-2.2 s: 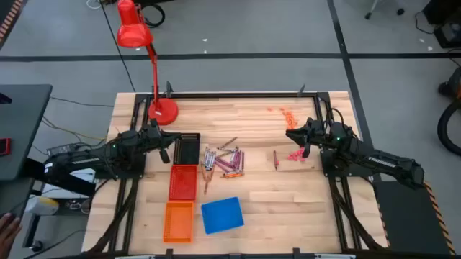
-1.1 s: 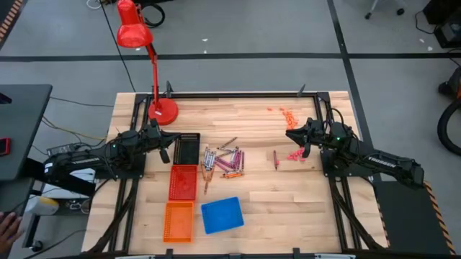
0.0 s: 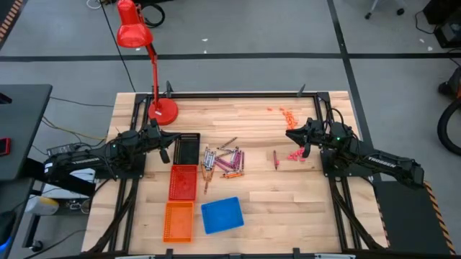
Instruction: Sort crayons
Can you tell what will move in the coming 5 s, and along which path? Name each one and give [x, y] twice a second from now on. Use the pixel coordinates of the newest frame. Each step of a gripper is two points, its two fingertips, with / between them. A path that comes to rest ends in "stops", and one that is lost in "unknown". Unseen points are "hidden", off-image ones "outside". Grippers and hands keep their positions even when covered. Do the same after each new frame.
robot's left gripper: [181, 135]/[181, 135] [181, 135]/[181, 135] [181, 135]/[181, 135] [180, 132]/[180, 132] [177, 127]/[177, 127] [170, 118]/[169, 118] [183, 125]/[182, 126] [181, 132]/[182, 134] [181, 133]/[182, 135] [182, 128]/[182, 129] [182, 128]/[183, 129]
robot's right gripper: [286, 133]/[286, 131] [286, 133]/[286, 131] [286, 133]/[286, 131] [286, 133]/[286, 131] [287, 129]/[288, 127] [303, 111]/[303, 109] [278, 122]/[278, 121] [260, 130]/[261, 128] [244, 141]/[244, 139] [227, 148]/[228, 143] [228, 152]/[228, 148]

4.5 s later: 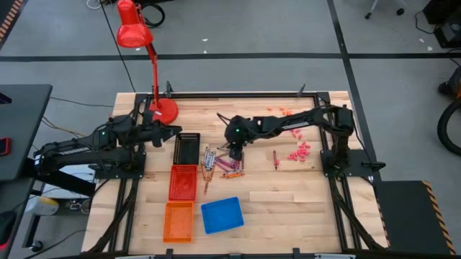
purple crayon: [243, 160] [243, 160] [244, 160] [247, 161] [250, 161] stops
grey-wrapped black crayon: [225, 150] [225, 150] [225, 150] [226, 150] [226, 150] [222, 148] [217, 146] [212, 145] stops
robot's left gripper: [182, 128]/[182, 129] [182, 128]/[183, 129] [185, 129]/[185, 131] [185, 130]/[186, 132] [185, 132]/[186, 134] [189, 141]/[190, 145] [199, 140]/[200, 145] [205, 141]/[206, 146] [209, 145]/[210, 148] stops
robot's right gripper: [227, 148]/[228, 143] [228, 152]/[228, 148] [228, 152]/[228, 149] [229, 152]/[229, 151] [230, 152]/[230, 151] [221, 149]/[221, 148] [212, 146]/[212, 145] stops

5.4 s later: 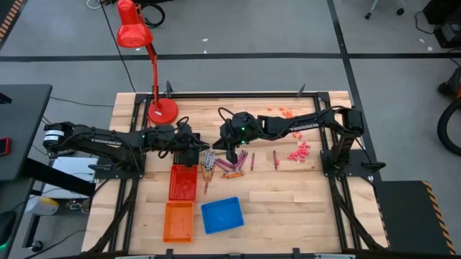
grey-wrapped black crayon: [209, 145] [199, 151] hidden hidden hidden hidden [190, 153] [190, 153] [190, 153] [186, 153] [186, 153]
robot's left gripper: [209, 145]/[210, 146] [202, 153]/[203, 154] [187, 151]/[187, 151] [187, 155]/[188, 155] [186, 154]/[191, 157] [206, 141]/[210, 145] [220, 139]/[224, 144] [220, 138]/[224, 142] [206, 145]/[212, 148] [203, 149]/[209, 152] [204, 148]/[209, 151]
robot's right gripper: [213, 148]/[213, 147] [221, 143]/[222, 137] [234, 139]/[235, 133] [233, 141]/[234, 135] [233, 142]/[234, 136] [234, 142]/[235, 136] [249, 144]/[250, 138] [254, 141]/[255, 135] [251, 141]/[252, 134] stops

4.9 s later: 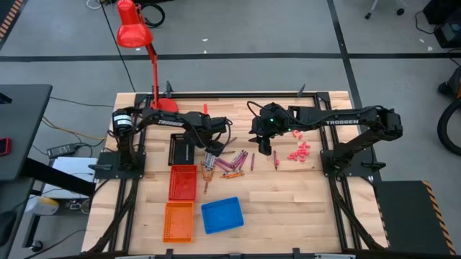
robot's left gripper: [204, 147]/[209, 151] [205, 150]/[210, 153] [212, 150]/[216, 153] [209, 149]/[213, 152] [210, 149]/[213, 153] [210, 150]/[213, 154] [211, 149]/[213, 153] [217, 145]/[219, 149] [207, 146]/[210, 151] [204, 150]/[206, 154] [204, 154]/[205, 156]

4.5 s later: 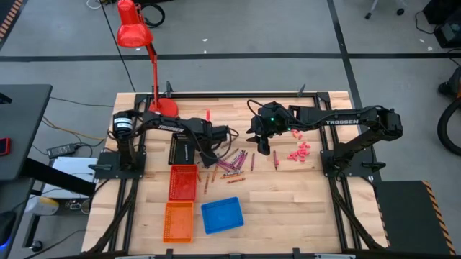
grey-wrapped black crayon: [202, 159] [202, 158] [201, 156] [195, 148] [186, 137] hidden hidden hidden [188, 151] [192, 151] [192, 151]
robot's left gripper: [204, 150]/[206, 154] [204, 154]/[205, 156] [205, 154]/[205, 155] [208, 142]/[209, 143] [195, 140]/[196, 140] [185, 150]/[186, 151] [183, 151]/[185, 152] [184, 152]/[188, 154] [205, 146]/[209, 147] [213, 148]/[216, 150] [212, 152]/[214, 154]

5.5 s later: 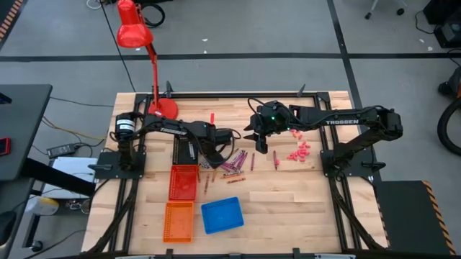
robot's left gripper: [207, 152]/[210, 156] [207, 154]/[210, 158] [207, 155]/[208, 158] [209, 156]/[209, 156] [209, 156]/[209, 156] [210, 153]/[210, 154] [208, 148]/[211, 152] [205, 142]/[208, 146] [204, 145]/[206, 149] [202, 150]/[204, 153] [207, 148]/[209, 150]

